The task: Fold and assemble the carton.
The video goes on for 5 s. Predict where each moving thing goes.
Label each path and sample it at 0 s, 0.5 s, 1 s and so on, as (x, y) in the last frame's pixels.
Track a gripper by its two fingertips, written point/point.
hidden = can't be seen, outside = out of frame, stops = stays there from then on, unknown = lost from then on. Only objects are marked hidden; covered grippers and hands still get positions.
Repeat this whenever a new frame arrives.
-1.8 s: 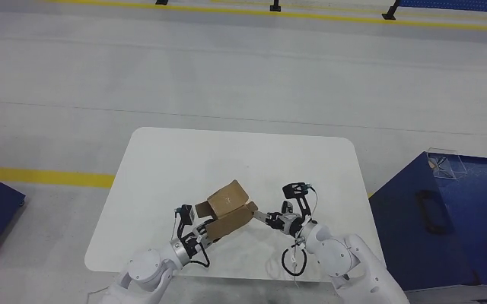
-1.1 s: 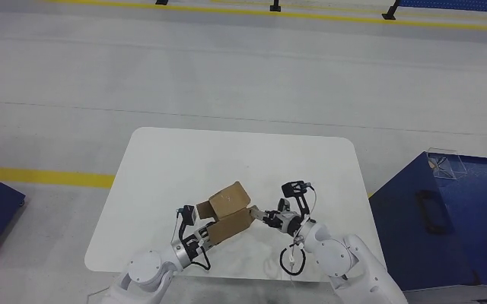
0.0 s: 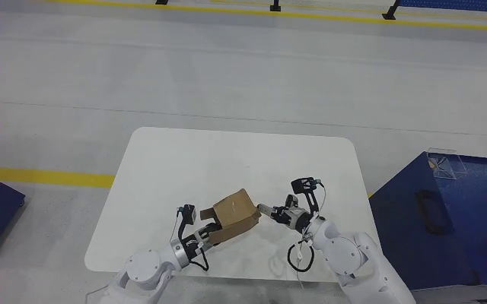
robot's right gripper: (257, 207)/(286, 201) (247, 218)/(277, 209) (247, 209)/(277, 202) (249, 196)/(285, 188) (242, 206)/(279, 194) (235, 210)/(272, 198) (248, 197)/(285, 192) (246, 211)/(279, 208) (245, 210)/(273, 208) (247, 207)/(275, 204) (245, 206)/(274, 201)

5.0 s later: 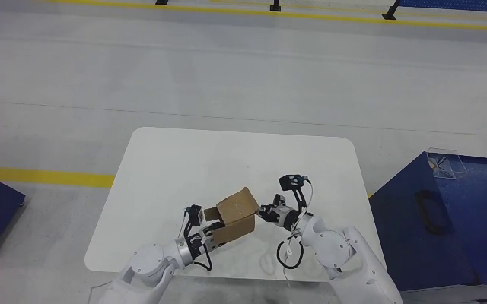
robot's right gripper: (245, 206)/(274, 201) (246, 205)/(274, 201) (245, 205)/(273, 201) (243, 206)/(271, 202) (245, 205)/(273, 202) (243, 206)/(271, 202) (257, 202)/(283, 203) (253, 205)/(277, 205) (278, 190)/(299, 195) (325, 177)/(339, 190) (325, 177)/(339, 190)

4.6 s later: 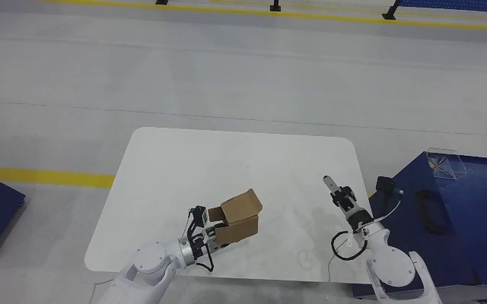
brown cardboard carton: (237, 219) (233, 222) (229, 225) stops
robot's left gripper: (245, 225)/(245, 225) (249, 224)/(249, 224) (244, 243)/(244, 242) (232, 246)/(232, 246) (238, 243)/(238, 243) (251, 249)/(224, 214) (231, 228)/(219, 188) (229, 228)/(216, 188) (184, 256)/(196, 213) (190, 267)/(209, 227) (200, 259)/(223, 222)
robot's right gripper: (325, 177)/(338, 190) (325, 177)/(338, 190) (325, 177)/(338, 190) (325, 177)/(338, 190) (325, 177)/(339, 190) (325, 177)/(338, 190) (325, 177)/(338, 190) (325, 177)/(338, 190) (282, 186)/(311, 191) (241, 203)/(277, 200) (230, 212)/(266, 205)

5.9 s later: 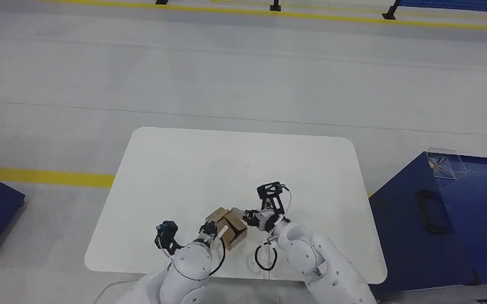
brown cardboard carton: (228, 228) (225, 224) (222, 220) (219, 217) (218, 217) (217, 217) (216, 217) (213, 214) (212, 212) (221, 213) (223, 213)
robot's left gripper: (198, 252)/(217, 212) (192, 253)/(201, 210) (192, 253)/(201, 210) (192, 253)/(201, 210) (195, 239)/(193, 200) (205, 235)/(191, 200) (203, 228)/(175, 206) (199, 225)/(176, 205) (187, 210)/(161, 199) (202, 211)/(176, 196) (192, 206)/(171, 186)
robot's right gripper: (231, 211)/(263, 202) (249, 241)/(279, 220) (238, 223)/(273, 209) (232, 206)/(268, 197) (235, 194)/(270, 191) (234, 191)/(271, 184) (219, 201)/(256, 184) (216, 206)/(252, 188) (216, 209)/(252, 190) (222, 206)/(258, 189) (244, 197)/(282, 187)

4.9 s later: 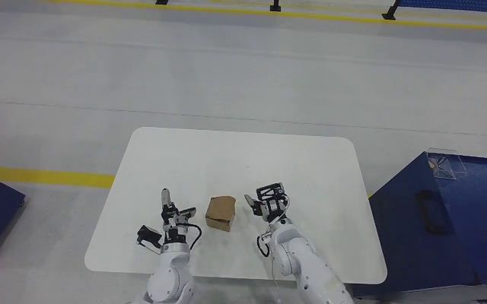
brown cardboard carton: (221, 213) (232, 215) (237, 216) stops
robot's left gripper: (189, 206)/(164, 189) (213, 217)/(201, 193) (225, 230)/(210, 201) (228, 226)/(226, 210) (229, 230)/(228, 211) (228, 233)/(223, 204) (228, 231)/(238, 206) (226, 232)/(236, 206) stops
robot's right gripper: (243, 196)/(281, 186) (249, 193)/(287, 186) (249, 193)/(286, 186) (246, 191)/(283, 179) (239, 197)/(275, 181) (245, 193)/(281, 181) (251, 188)/(285, 179) (248, 195)/(282, 184) (243, 197)/(276, 185) (241, 200)/(273, 188) (244, 196)/(276, 185)

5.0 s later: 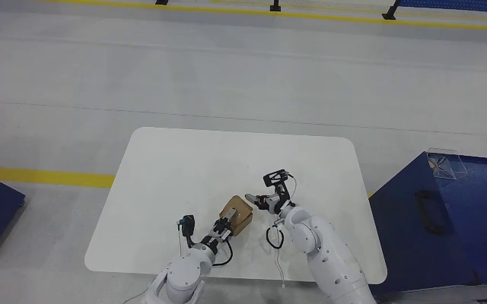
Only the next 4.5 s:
robot's left gripper: (227, 229)/(234, 207) (227, 228)/(233, 207) (227, 227)/(232, 207) (228, 228)/(233, 208) (228, 228)/(234, 209) (226, 230)/(233, 206) (218, 226)/(228, 203) (215, 221)/(229, 204) (213, 206)/(252, 221) (212, 208)/(246, 228)
robot's right gripper: (244, 196)/(276, 185) (238, 200)/(269, 187) (241, 197)/(272, 186) (239, 200)/(269, 188) (239, 200)/(269, 187) (237, 201)/(268, 189) (239, 194)/(270, 185) (235, 201)/(266, 190) (255, 181)/(286, 181) (259, 182)/(289, 183)

